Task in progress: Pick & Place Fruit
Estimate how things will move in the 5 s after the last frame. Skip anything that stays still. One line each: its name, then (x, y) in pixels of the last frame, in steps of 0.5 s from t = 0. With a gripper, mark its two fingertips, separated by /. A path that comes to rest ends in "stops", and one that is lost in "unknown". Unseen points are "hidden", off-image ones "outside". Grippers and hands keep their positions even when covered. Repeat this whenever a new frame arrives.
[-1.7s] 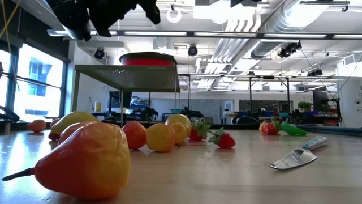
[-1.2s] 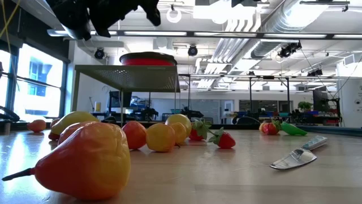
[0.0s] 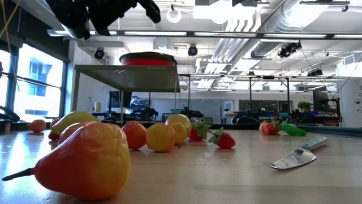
robot's left gripper: outside outside outside outside outside outside (186, 15)/(187, 12) (154, 33)/(156, 33) (142, 55)/(145, 55) (144, 55)/(149, 55) (152, 48)/(155, 47)
robot's right gripper: outside outside outside outside outside (219, 13)/(219, 13) (218, 16)/(218, 16) (217, 14)/(217, 14) stops

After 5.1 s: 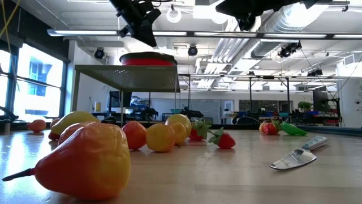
robot's left gripper: (153, 48)/(155, 47) (162, 34)/(162, 34) (147, 4)/(147, 4) outside outside (112, 0)/(112, 0) (111, 3)/(111, 3) (117, 9)/(117, 9) (115, 6)/(115, 6) outside (114, 1)/(114, 1)
robot's right gripper: (216, 11)/(216, 11) (216, 12)/(216, 12) (216, 12)/(216, 12) (217, 15)/(217, 15) (218, 11)/(218, 11) (216, 19)/(216, 19) (221, 37)/(221, 37) (212, 32)/(212, 32) (211, 20)/(211, 20) (202, 58)/(202, 59) (210, 90)/(210, 91)

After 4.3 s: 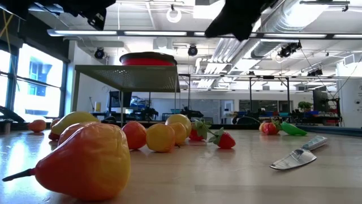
red strawberry: (197, 131) (197, 131) (197, 131) (197, 131) (197, 131) (195, 131) (191, 112) (186, 64) (176, 30) (174, 28) (171, 26)
yellow lemon: (178, 127) (178, 127) (178, 127) (178, 127) (178, 127) (173, 127) (161, 127) (141, 126) (135, 126) (131, 126) (126, 126)
robot's left gripper: outside outside (114, 1)/(114, 1) (114, 1)/(114, 1) (114, 1)/(114, 1) (114, 1)/(114, 1) (114, 1)/(114, 1) (120, 7)/(120, 7) (126, 19)/(126, 19) (123, 30)/(123, 30) (124, 30)/(123, 29)
robot's right gripper: (206, 37)/(206, 37) (209, 88)/(209, 88) (211, 97)/(211, 100) (205, 123)/(207, 122) (205, 124)/(207, 123) (206, 124)/(207, 124) (207, 120)/(207, 120) (203, 58)/(203, 58) (189, 29)/(189, 29) (185, 32)/(185, 32) (181, 27)/(181, 27)

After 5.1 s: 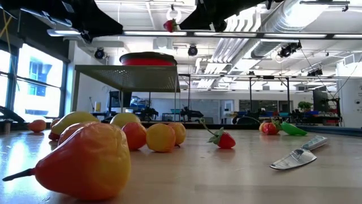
red strawberry: (171, 25) (169, 24) (166, 20) (161, 2) (156, 3) (150, 10) (148, 14) stops
yellow lemon: (126, 126) (126, 126) (131, 126) (139, 126) (152, 127) (167, 127) (181, 127) (198, 127) (219, 127) (241, 128) (262, 128)
robot's left gripper: (124, 31)/(123, 28) (133, 34)/(133, 22) (141, 35)/(142, 18) (154, 27)/(150, 8) (159, 20)/(154, 1) (160, 22)/(156, 4) (160, 23)/(156, 5) (160, 22)/(156, 6) (159, 19)/(157, 10) stops
robot's right gripper: (181, 27)/(181, 27) (181, 26)/(181, 26) (178, 21)/(178, 21) (174, 5)/(174, 5) (169, 6)/(169, 6) (163, 11)/(163, 11) (160, 17)/(160, 17) (160, 17)/(160, 17) (160, 18)/(160, 18) (160, 18)/(160, 18) (165, 22)/(170, 28)

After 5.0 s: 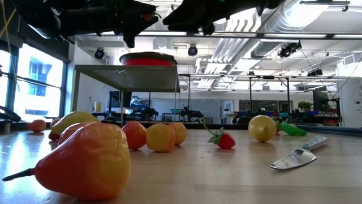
yellow lemon: (262, 128) (277, 128) (291, 129) (305, 129) stops
robot's left gripper: (159, 19)/(157, 10) (163, 25)/(164, 18) (156, 43)/(160, 39) (144, 53)/(149, 51) (142, 54)/(150, 51) (148, 51)/(152, 47) (158, 42)/(160, 38) (164, 28)/(165, 22) (164, 19)/(165, 12) stops
robot's right gripper: (165, 22)/(170, 28) (177, 22)/(183, 27) (180, 31)/(186, 34) (182, 36)/(188, 39) (182, 36)/(188, 39) (182, 36)/(188, 39) (182, 36)/(188, 40) (198, 40)/(202, 47) (240, 50)/(242, 63) (229, 35)/(235, 54) (253, 16)/(262, 35)

